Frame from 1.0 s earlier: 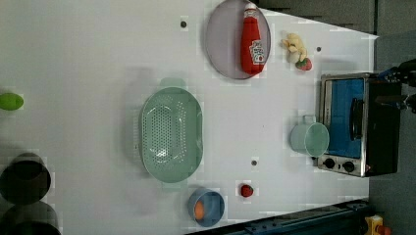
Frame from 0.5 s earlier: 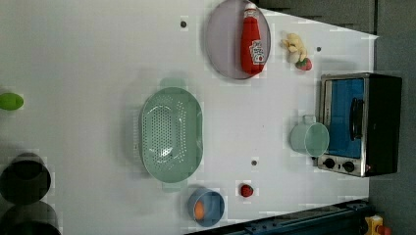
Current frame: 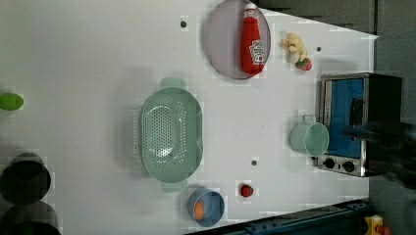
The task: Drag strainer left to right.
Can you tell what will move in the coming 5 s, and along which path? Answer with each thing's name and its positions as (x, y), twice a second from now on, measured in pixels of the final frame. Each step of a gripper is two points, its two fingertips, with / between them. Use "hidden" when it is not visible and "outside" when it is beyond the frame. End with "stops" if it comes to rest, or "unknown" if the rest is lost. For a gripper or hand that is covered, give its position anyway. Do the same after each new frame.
green oval strainer: (172, 135) (172, 135) (172, 135) (172, 135) (174, 134) (177, 134) (196, 130) (223, 124) (246, 122) (268, 123) (282, 125)
black robot gripper: (343, 131)/(352, 134) (200, 147)/(223, 177) (175, 139)/(185, 174) (165, 127)/(172, 160) (172, 127)/(177, 158) (183, 123)/(186, 154) (203, 117)/(206, 147) (228, 111)/(229, 139) (248, 108)/(250, 136) (268, 109)/(269, 136) (281, 111)/(283, 137)

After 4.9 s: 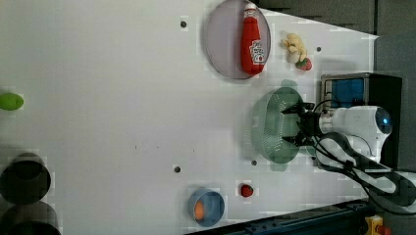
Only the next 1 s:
black robot gripper: (281, 112)/(282, 138) (283, 111)/(288, 137) (319, 115)/(335, 142)

